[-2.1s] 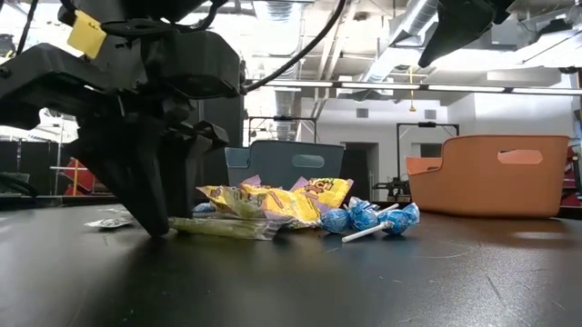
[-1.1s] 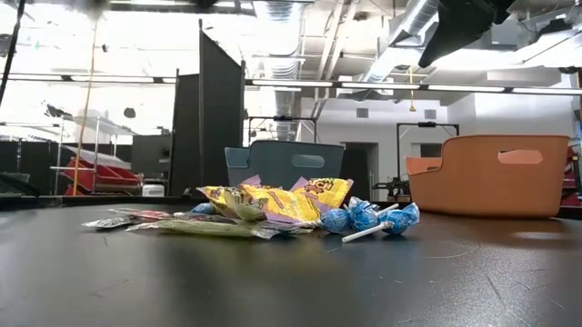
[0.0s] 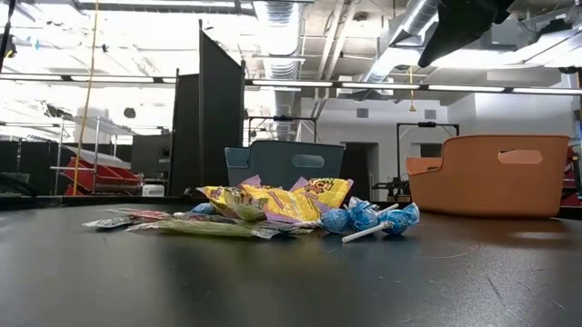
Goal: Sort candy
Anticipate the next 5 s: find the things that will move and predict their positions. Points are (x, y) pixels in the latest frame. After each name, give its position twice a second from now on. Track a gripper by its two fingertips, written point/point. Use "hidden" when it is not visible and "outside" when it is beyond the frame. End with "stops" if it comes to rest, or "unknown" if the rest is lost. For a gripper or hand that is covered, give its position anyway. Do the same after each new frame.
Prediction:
yellow candy packet: (323, 193) (323, 193) (323, 193) (323, 193) (323, 193) (323, 193) (323, 193) (323, 194) (315, 193) (376, 75) hidden
robot's left gripper: outside outside outside (284, 92)/(284, 92) (267, 126)/(278, 127) (278, 102)/(285, 99) (239, 80)/(243, 77) (220, 102)/(226, 108) stops
robot's right gripper: (419, 67)/(430, 59) (420, 68)/(431, 61) (420, 68)/(431, 61) (417, 70)/(429, 63) (418, 70)/(429, 62) (416, 67)/(428, 61) (378, 57)/(380, 61) (331, 177)/(335, 167) (313, 208)/(314, 203) (342, 81)/(342, 81) outside

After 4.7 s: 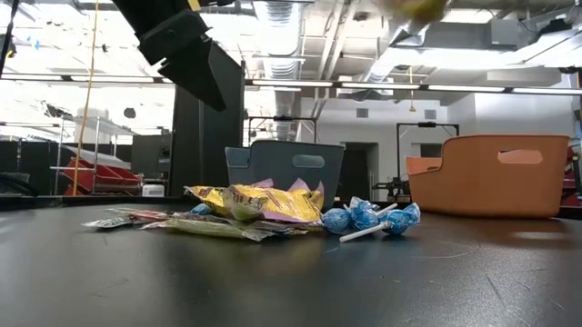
blue lollipop: (391, 223) (391, 223) (391, 223) (391, 223) (391, 223) (391, 223) (392, 222) (388, 220) (376, 215) (373, 116) (401, 73)
robot's left gripper: (218, 102)/(222, 110) (222, 102)/(228, 108) (229, 99)/(236, 103) (245, 90)/(253, 92) (246, 89)/(252, 92) (233, 97)/(236, 102) (233, 97)/(236, 102) (233, 97)/(237, 102) (232, 97)/(236, 102) (233, 97)/(237, 102) (236, 95)/(240, 99)
robot's right gripper: (426, 3)/(426, 3) outside outside outside (429, 81)/(404, 84) (430, 195)/(406, 185) (421, 208)/(405, 202) (402, 248)/(384, 231) (383, 244)/(378, 239) (378, 125)/(370, 126) (391, 31)/(383, 34)

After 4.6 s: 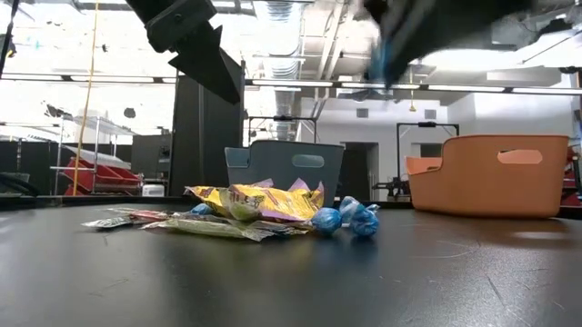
blue lollipop: (378, 62) (407, 76) (436, 91) hidden hidden hidden hidden hidden hidden hidden hidden
blue lollipop: (363, 221) (363, 220) (363, 220) (363, 220) (363, 220) (363, 220) (363, 220) (365, 219) (366, 218) (380, 155) hidden
robot's left gripper: (233, 97)/(237, 102) (238, 93)/(243, 97) (239, 93)/(244, 97) (239, 94)/(243, 97) (240, 94)/(245, 97) (246, 89)/(251, 91) stops
robot's right gripper: (384, 66)/(374, 70) (375, 48)/(372, 49) (431, 102)/(435, 100) (472, 125)/(476, 122) (458, 141)/(473, 127) (380, 110)/(391, 106) (392, 163)/(375, 154) (351, 242)/(339, 214) (366, 238)/(360, 228) (378, 175)/(377, 174) outside

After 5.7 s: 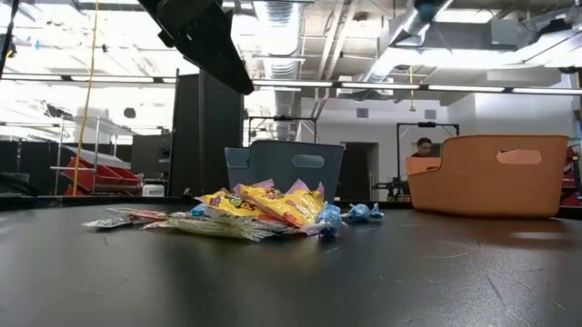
red candy stick packet: (147, 215) (147, 215) (147, 215) (147, 215) (149, 215) (152, 215) (155, 214) (172, 166) (210, 128) (259, 110) (277, 97)
silvery candy stick packet: (127, 221) (127, 221) (127, 221) (127, 221) (126, 221) (124, 222) (122, 223) (104, 221) (93, 221) stops
robot's left gripper: (245, 90)/(251, 92) (245, 90)/(250, 92) (233, 100)/(239, 101) (186, 181)/(163, 195) (157, 215)/(133, 232) (164, 222)/(141, 234) (156, 229)/(147, 233) (133, 189)/(128, 190) (219, 124)/(218, 125) (266, 130)/(267, 130) (281, 104)/(281, 104)
robot's right gripper: (413, 10)/(413, 10) (447, 89)/(449, 88) (448, 112)/(467, 103) (439, 85)/(453, 78) (437, 83)/(451, 76) (433, 83)/(447, 77) stops

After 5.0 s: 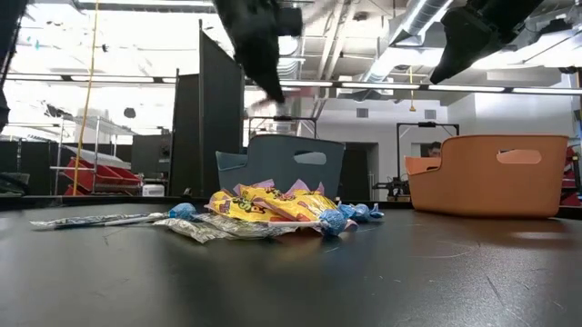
silvery candy stick packet: (93, 221) (93, 221) (93, 221) (93, 221) (93, 221) (93, 221) (93, 221) (93, 221) (98, 217) (118, 198) (134, 126)
robot's left gripper: (281, 104)/(281, 104) outside (261, 30)/(261, 30) (276, 102)/(278, 103) (252, 96)/(263, 93) (140, 121)/(138, 115) (87, 175)/(77, 173) (75, 210)/(63, 210) (83, 226)/(75, 228) (84, 233)/(83, 235) (113, 152)/(113, 152)
robot's right gripper: (431, 83)/(445, 76) (429, 82)/(443, 76) (425, 82)/(439, 76) (414, 81)/(427, 76) (415, 83)/(428, 78) (413, 83)/(427, 79) (411, 86)/(425, 81) stops

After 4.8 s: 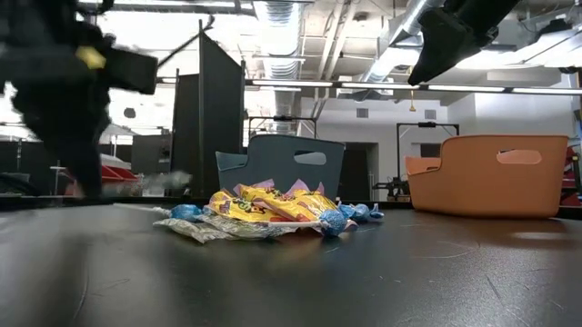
silvery candy stick packet: (129, 186) (141, 35) hidden hidden hidden hidden hidden hidden hidden hidden hidden
yellow candy packet: (293, 207) (293, 207) (293, 207) (293, 207) (293, 207) (293, 207) (293, 207) (293, 207) (298, 205) (306, 171) hidden
robot's left gripper: (95, 196)/(95, 196) (157, 39)/(157, 39) outside (255, 16)/(255, 16) (260, 101)/(264, 100) (250, 96)/(246, 82) (215, 123)/(206, 117) (230, 92)/(228, 91) (219, 94)/(218, 94) (220, 93)/(218, 93) (227, 88)/(227, 86)
robot's right gripper: (409, 85)/(423, 80) (409, 85)/(423, 80) (409, 85)/(423, 80) (402, 83)/(416, 79) (402, 83)/(416, 78) (403, 82)/(416, 78) (395, 85)/(395, 86) (326, 164)/(317, 161) (299, 223)/(297, 213) (295, 119)/(295, 119) outside

